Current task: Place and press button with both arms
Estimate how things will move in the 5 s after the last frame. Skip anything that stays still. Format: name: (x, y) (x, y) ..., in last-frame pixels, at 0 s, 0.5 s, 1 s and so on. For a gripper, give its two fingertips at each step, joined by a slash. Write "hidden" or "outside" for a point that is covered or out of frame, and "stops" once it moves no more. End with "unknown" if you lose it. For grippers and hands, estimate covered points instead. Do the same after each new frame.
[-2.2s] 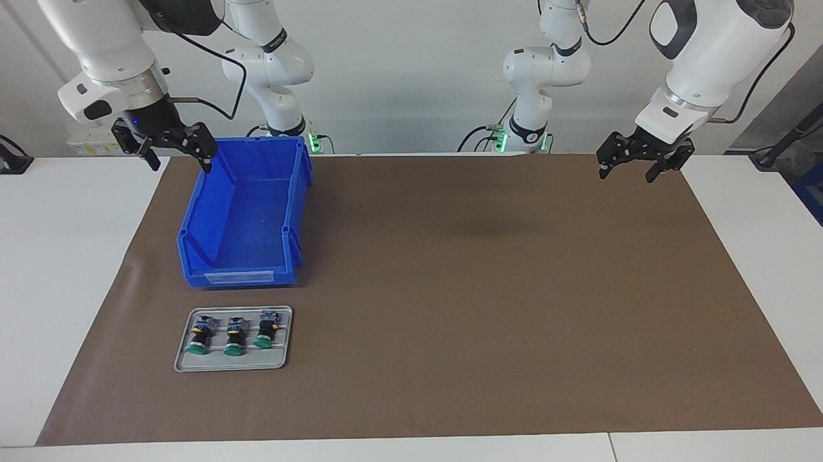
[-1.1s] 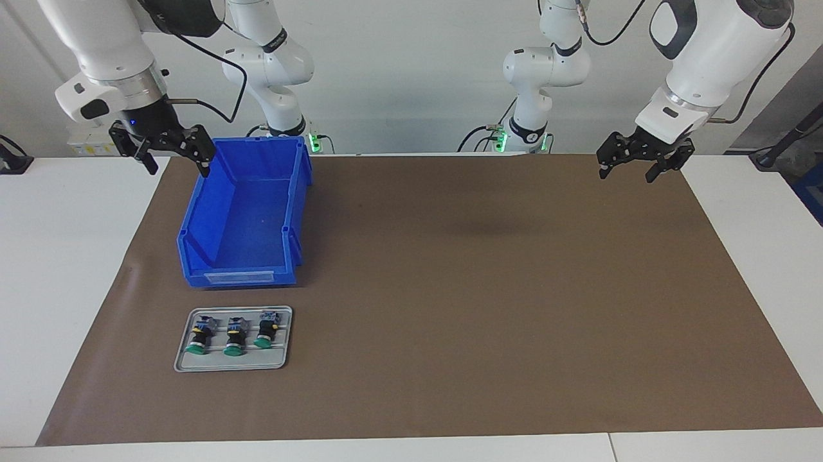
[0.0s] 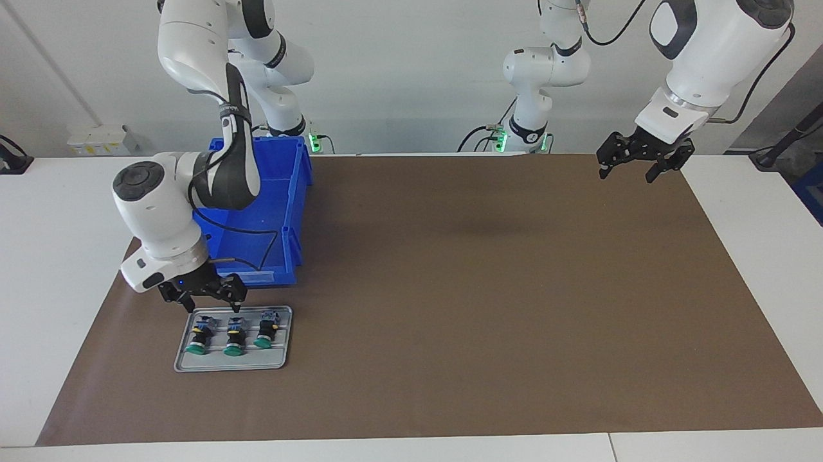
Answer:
green-capped push button: (235, 336) (235, 336) (235, 336) (233, 337) (227, 336) (293, 319) (380, 284) (434, 266) (446, 265) stops
robot's right gripper: (192, 308)/(235, 308) (205, 335)/(245, 333) (216, 339)/(250, 337) (229, 339)/(243, 338) (218, 338)/(232, 339) (284, 317)/(295, 325) (387, 280)/(392, 290) (437, 264)/(440, 273) (447, 264)/(449, 273) (445, 258)/(450, 274) (424, 254)/(441, 276)

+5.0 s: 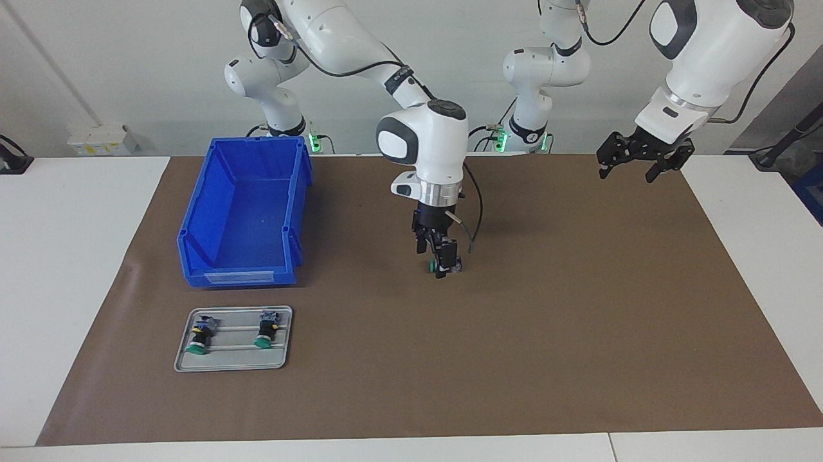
robot's left gripper: (606, 174)/(649, 177) (606, 174)/(649, 177) (606, 174)/(649, 177) (606, 174)/(649, 177) (599, 174)/(643, 178) (557, 185)/(602, 203) (503, 204)/(533, 232) (479, 234)/(501, 265) (466, 244)/(482, 274) (444, 257)/(457, 285) (435, 256)/(446, 283)
robot's right gripper: (421, 254)/(439, 277) (316, 257)/(348, 277) (206, 233)/(249, 244) (152, 175)/(196, 186) (164, 182)/(211, 187) (160, 167)/(208, 171) stops

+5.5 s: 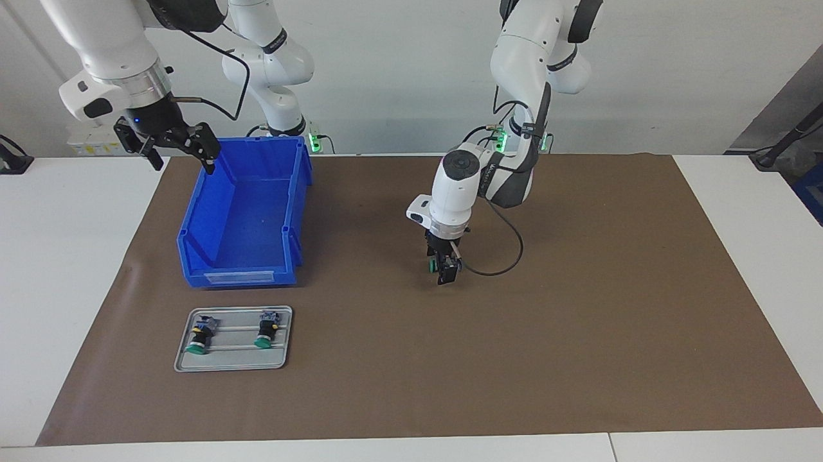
green-capped push button: (446, 264) (450, 266) (453, 267) (473, 269) (495, 274) (495, 267) (483, 264) (467, 261) stops
robot's left gripper: (431, 256)/(441, 282) (426, 261)/(431, 273) (433, 266)/(439, 278) (453, 266)/(464, 278) (479, 271)/(490, 285) (481, 259)/(492, 273) (471, 258)/(482, 270) (457, 254)/(467, 266) (454, 250)/(464, 262) (459, 245)/(478, 266) (476, 236)/(494, 259)

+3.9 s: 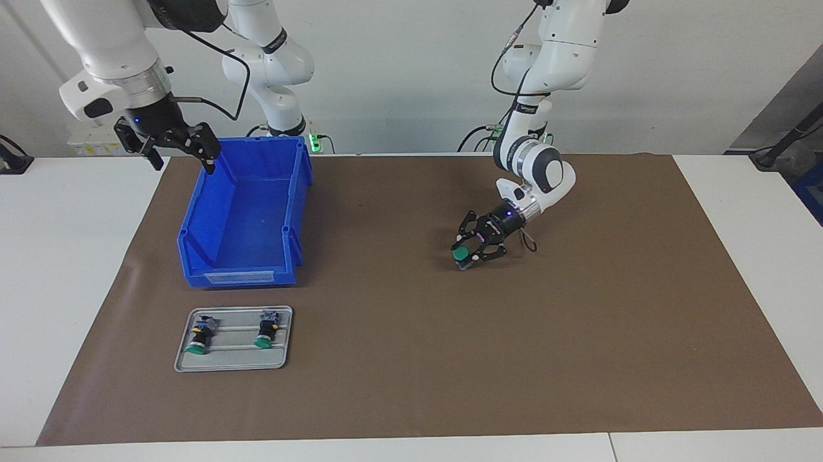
robot's left gripper: (454, 250)/(464, 262) (455, 244)/(473, 265) (469, 239)/(488, 261) (485, 233)/(501, 256) (494, 234)/(510, 255) (494, 234)/(510, 250) (490, 238)/(501, 243) (486, 238)/(486, 238) (475, 245)/(475, 245) (473, 254)/(473, 254) (472, 254)/(473, 254)

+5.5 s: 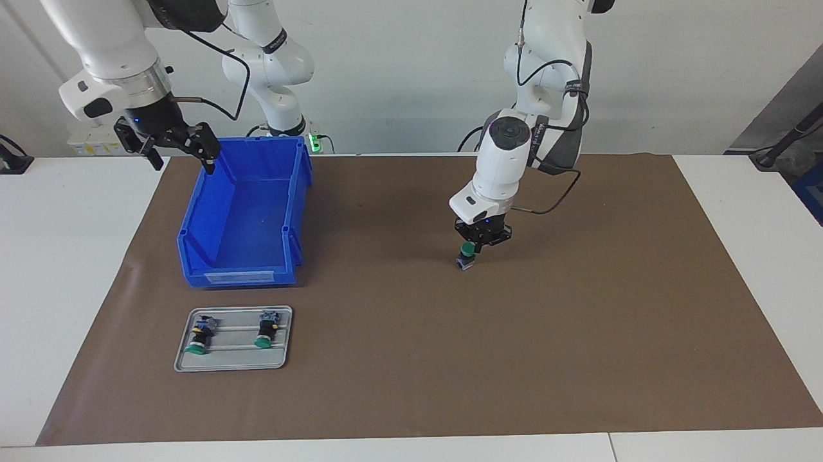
robot's left gripper: (477, 249)/(478, 250) (510, 246)/(512, 247) (536, 237)/(568, 243) (598, 226)/(639, 228) (627, 191)/(672, 192) (632, 176)/(678, 177) (627, 165)/(671, 167) (625, 166)/(671, 168) (627, 164)/(672, 166) stops

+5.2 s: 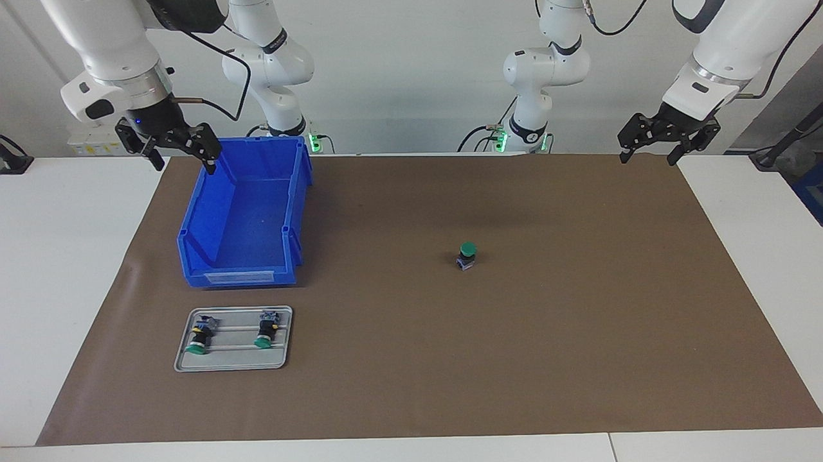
robot's right gripper: (162, 167)/(210, 171) (162, 167)/(210, 171) (162, 167)/(210, 171) (237, 187)/(285, 188) (392, 232)/(433, 232) (446, 254)/(483, 250) (452, 259)/(487, 254) (451, 255)/(483, 251) (456, 256)/(479, 253) (458, 257)/(480, 254) (458, 258)/(473, 256)

